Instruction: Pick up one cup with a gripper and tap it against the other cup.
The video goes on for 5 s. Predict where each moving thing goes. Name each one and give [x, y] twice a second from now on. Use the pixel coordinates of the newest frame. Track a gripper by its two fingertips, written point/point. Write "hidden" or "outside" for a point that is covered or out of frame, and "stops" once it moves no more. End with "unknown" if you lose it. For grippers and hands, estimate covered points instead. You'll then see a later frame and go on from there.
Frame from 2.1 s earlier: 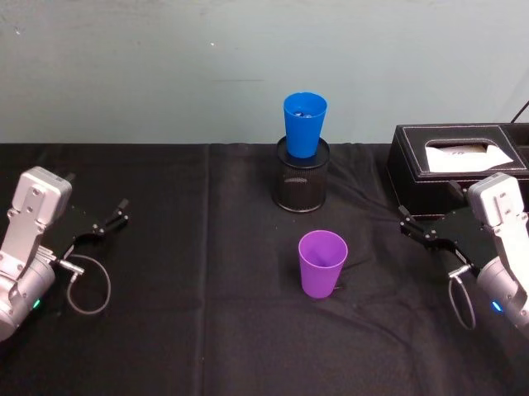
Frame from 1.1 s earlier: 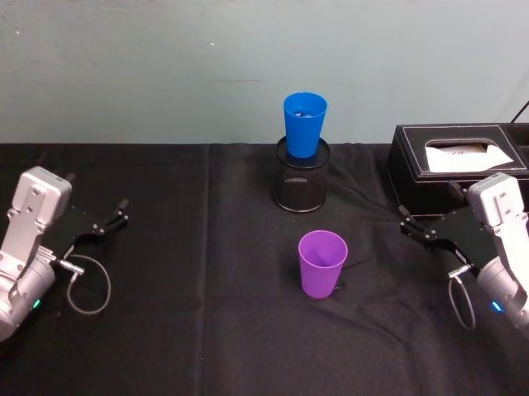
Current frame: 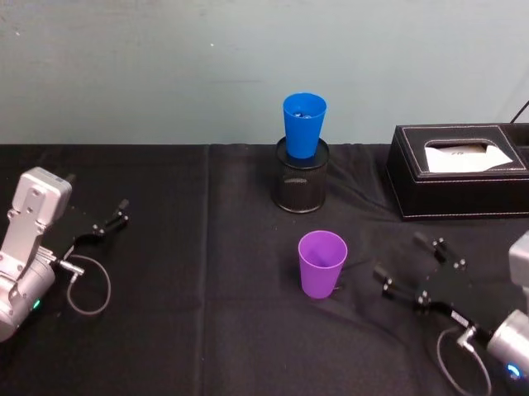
purple plastic cup: [322, 263] [322, 263] [322, 263] [322, 263] [322, 263] [322, 263] [322, 263] [322, 263] [322, 258] [322, 239] [325, 209]
robot's right gripper: [376, 271]/[414, 239] [347, 303]/[380, 263] [330, 291]/[363, 255] [316, 283]/[350, 247] [309, 273]/[344, 238] [302, 264]/[336, 232] [296, 264]/[330, 232] [297, 261]/[329, 232] [300, 258]/[326, 234] [297, 235]/[323, 210] [300, 203]/[326, 176]

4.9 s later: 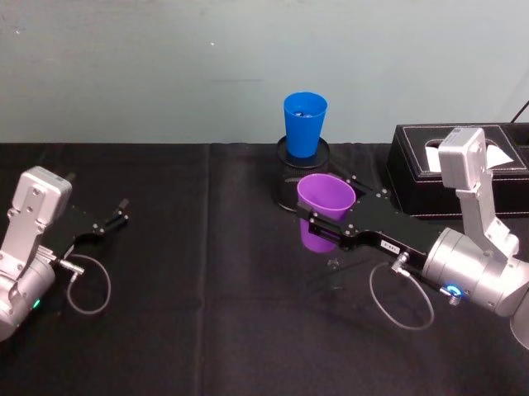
purple plastic cup: [324, 212] [325, 208] [326, 206] [325, 205] [325, 205] [325, 205] [325, 205] [325, 205] [321, 200] [317, 194] [314, 170]
robot's right gripper: [300, 206]/[326, 180] [300, 200]/[327, 173] [300, 200]/[327, 173] [300, 200]/[327, 173] [300, 200]/[327, 173] [300, 200]/[327, 173] [300, 200]/[327, 174] [300, 200]/[327, 174] [300, 200]/[327, 174] [292, 190]/[319, 166] [288, 155]/[316, 136]

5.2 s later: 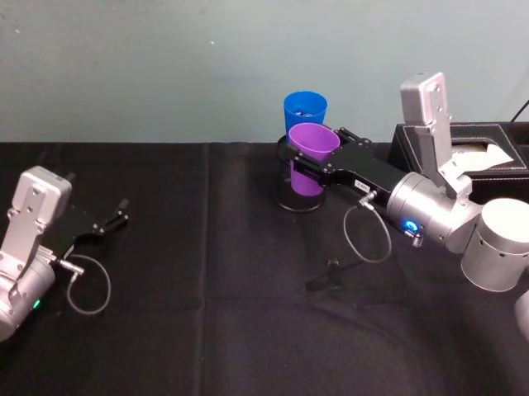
purple plastic cup: [312, 158] [313, 152] [313, 143] [312, 136] [311, 129] stops
robot's right gripper: [290, 149]/[318, 131] [291, 142]/[319, 125] [292, 133]/[320, 117] [290, 125]/[318, 109] [288, 118]/[317, 103] stops

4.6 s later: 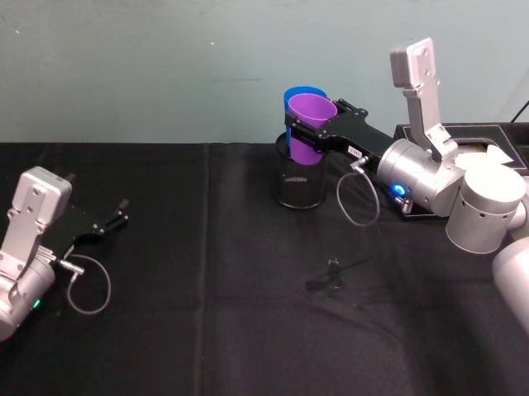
purple plastic cup: [311, 128] [311, 128] [311, 128] [311, 128] [311, 128] [311, 128] [310, 129] [309, 134] [314, 159] [322, 185] [329, 217]
robot's right gripper: [289, 117]/[317, 102] [288, 117]/[317, 102] [288, 117]/[317, 102] [288, 117]/[317, 102] [289, 117]/[317, 102] [289, 117]/[317, 102] [289, 117]/[317, 102] [286, 124]/[315, 108] [288, 143]/[316, 124] [298, 177]/[325, 154] [307, 214]/[333, 187]

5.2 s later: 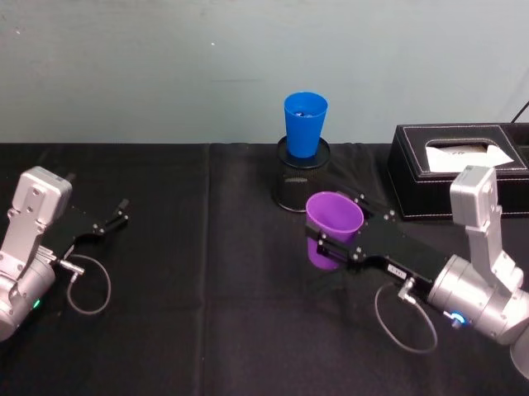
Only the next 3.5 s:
purple plastic cup: [332, 229] [326, 253] [322, 259] [319, 263] [318, 266] stops
robot's right gripper: [308, 226]/[334, 199] [303, 251]/[328, 224] [299, 258]/[325, 231] [297, 261]/[322, 235] [293, 266]/[326, 232] [296, 253]/[333, 217] [357, 191]/[405, 174] [377, 206]/[425, 192]

